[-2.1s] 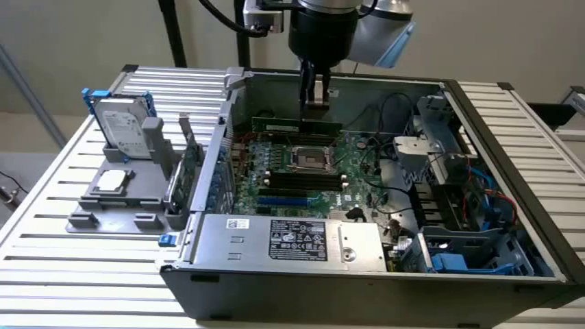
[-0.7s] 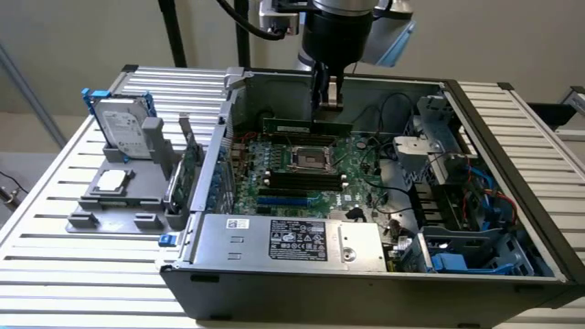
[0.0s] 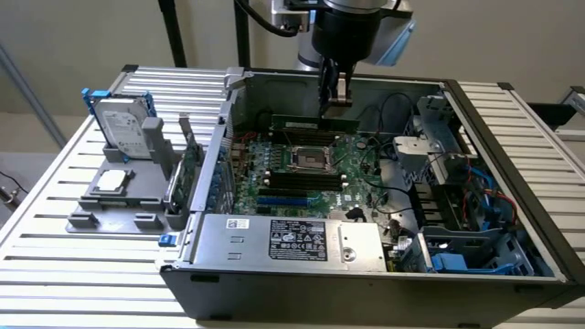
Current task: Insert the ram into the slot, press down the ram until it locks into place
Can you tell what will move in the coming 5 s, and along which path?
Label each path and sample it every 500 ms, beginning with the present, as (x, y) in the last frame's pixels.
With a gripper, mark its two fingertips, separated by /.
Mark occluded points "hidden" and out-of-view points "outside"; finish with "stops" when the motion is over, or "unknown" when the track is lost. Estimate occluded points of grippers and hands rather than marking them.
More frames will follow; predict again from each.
green RAM stick: (315, 124) (317, 124) (317, 124) (316, 126) (314, 129) (313, 133) (312, 138) (312, 142) (312, 146) (312, 150) (311, 154)
gripper: (326, 118)/(326, 119) (327, 117)/(327, 119) (327, 118)/(327, 119) (327, 119)/(327, 120) (325, 123)/(325, 124) (324, 127)/(324, 128) (323, 131)/(323, 133) (322, 135)/(322, 137) (321, 139)/(321, 141) (320, 143)/(320, 145) (319, 148)/(319, 149)

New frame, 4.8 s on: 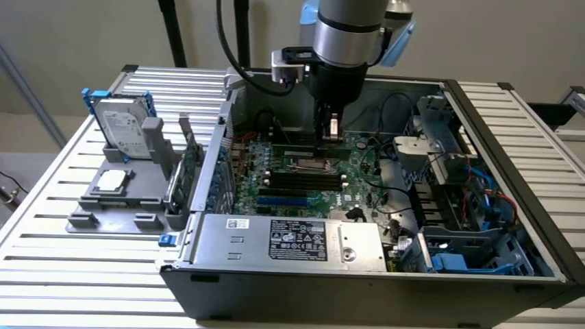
green RAM stick: (312, 153) (311, 157) (310, 162) (309, 166) (309, 169) (308, 173) (307, 175) stops
gripper: (319, 146)/(320, 147) (319, 150)/(319, 152) (318, 154)/(318, 156) (317, 158)/(317, 159) (315, 161)/(315, 163) (314, 165)/(314, 166) (314, 168)/(314, 169) stops

